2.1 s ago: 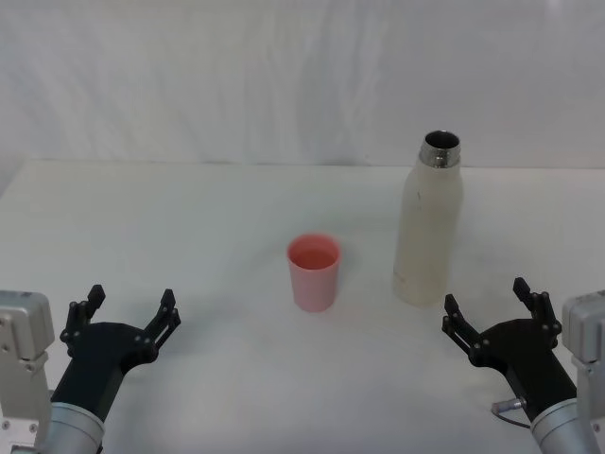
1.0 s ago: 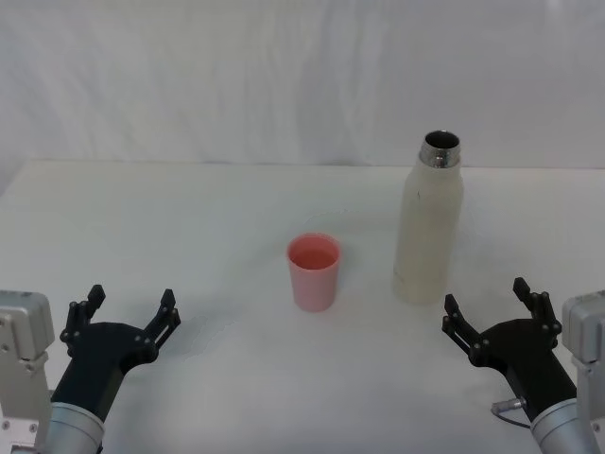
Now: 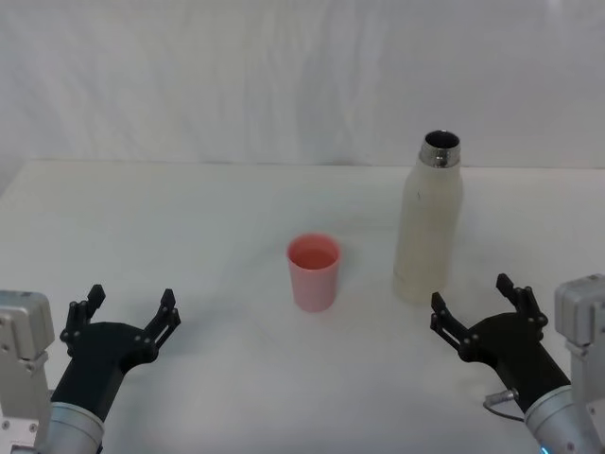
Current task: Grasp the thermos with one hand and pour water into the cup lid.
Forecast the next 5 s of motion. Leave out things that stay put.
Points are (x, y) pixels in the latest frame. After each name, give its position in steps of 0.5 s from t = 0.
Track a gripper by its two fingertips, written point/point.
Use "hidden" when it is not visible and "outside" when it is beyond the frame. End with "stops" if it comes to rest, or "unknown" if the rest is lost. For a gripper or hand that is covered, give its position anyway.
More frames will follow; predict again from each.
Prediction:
robot's right gripper: (438, 297)/(501, 283) (438, 293)/(499, 280) (434, 284)/(492, 272) (415, 274)/(472, 259) (419, 263)/(475, 251) (414, 251)/(470, 239) (408, 246)/(463, 234) (404, 238)/(459, 226) (401, 233)/(456, 220) stops

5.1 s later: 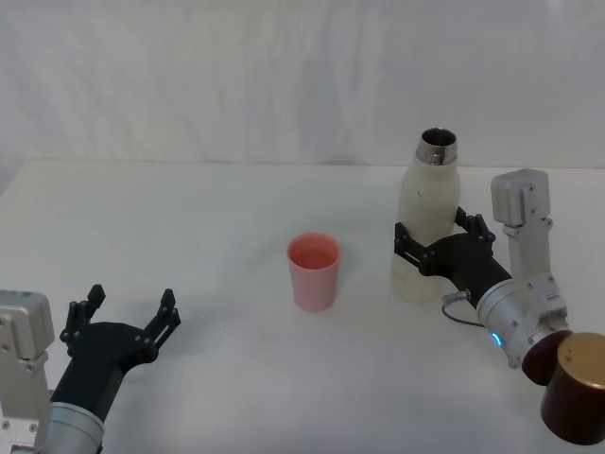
cream thermos with steel rim: (425, 219) (426, 219) (428, 216) (428, 215) (429, 215) (429, 216) (443, 201) (452, 192) (447, 196) (438, 203) (428, 206)
robot's right gripper: (401, 229)/(456, 216) (399, 227)/(453, 214) (400, 223)/(455, 210) (400, 222)/(455, 209) (401, 222)/(453, 210) (401, 222)/(453, 209) (412, 205)/(467, 191) (425, 202)/(481, 180) (415, 209)/(468, 176) (403, 219)/(450, 179) (399, 228)/(439, 182)

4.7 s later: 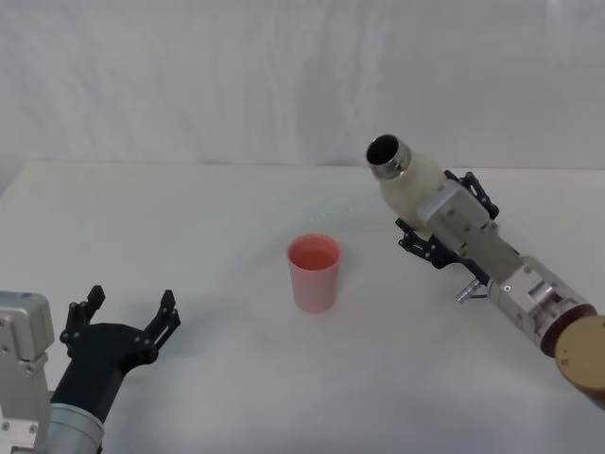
cream thermos with steel rim: (434, 205) (424, 206) (419, 202) (415, 206) (412, 209) stops
robot's right gripper: (401, 222)/(446, 180) (399, 230)/(437, 183) (396, 235)/(429, 186) (392, 236)/(421, 186) (393, 235)/(418, 185) (394, 234)/(415, 184) (395, 239)/(411, 188) (395, 241)/(408, 190) stops

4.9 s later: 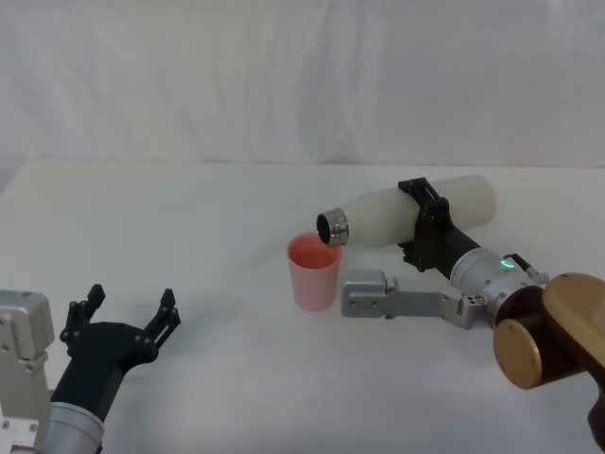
cream thermos with steel rim: (410, 212) (412, 210) (413, 208) (413, 208) (411, 205) (412, 204) (413, 203) (413, 201) stops
robot's right gripper: (397, 240)/(403, 190) (401, 238)/(406, 188) (401, 237)/(404, 187) (402, 236)/(403, 187) (400, 234)/(400, 185) (399, 231)/(398, 183) (401, 229)/(400, 180) stops

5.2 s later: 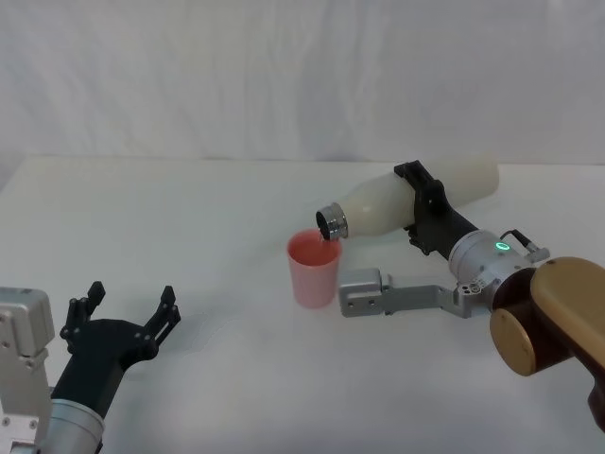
cream thermos with steel rim: (412, 196) (412, 197) (412, 198) (411, 200) (417, 192) (421, 182) (422, 188) (422, 197) (422, 207) (418, 213) (415, 218)
robot's right gripper: (401, 226)/(399, 178) (401, 227)/(399, 179) (401, 226)/(398, 178) (400, 228)/(398, 179) (402, 221)/(413, 170) (400, 208)/(434, 160) (406, 202)/(454, 165) (410, 204)/(464, 179) (395, 216)/(448, 197) (388, 224)/(439, 208) (385, 225)/(436, 210)

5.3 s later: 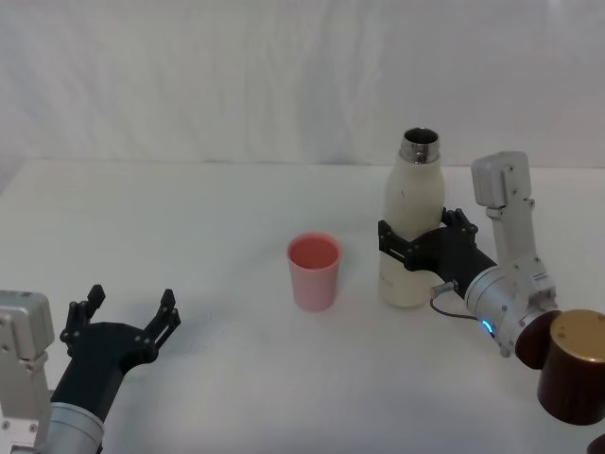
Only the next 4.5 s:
cream thermos with steel rim: (412, 220) (414, 222) (413, 224) (413, 227) (414, 227) (414, 227) (418, 227) (422, 227) stops
robot's right gripper: (384, 226)/(435, 212) (385, 228)/(436, 214) (385, 229)/(435, 215) (384, 230)/(437, 215) (384, 230)/(437, 215) (384, 230)/(437, 215) (389, 235)/(443, 220) (406, 239)/(460, 226) (411, 243)/(466, 230) (405, 267)/(461, 249)

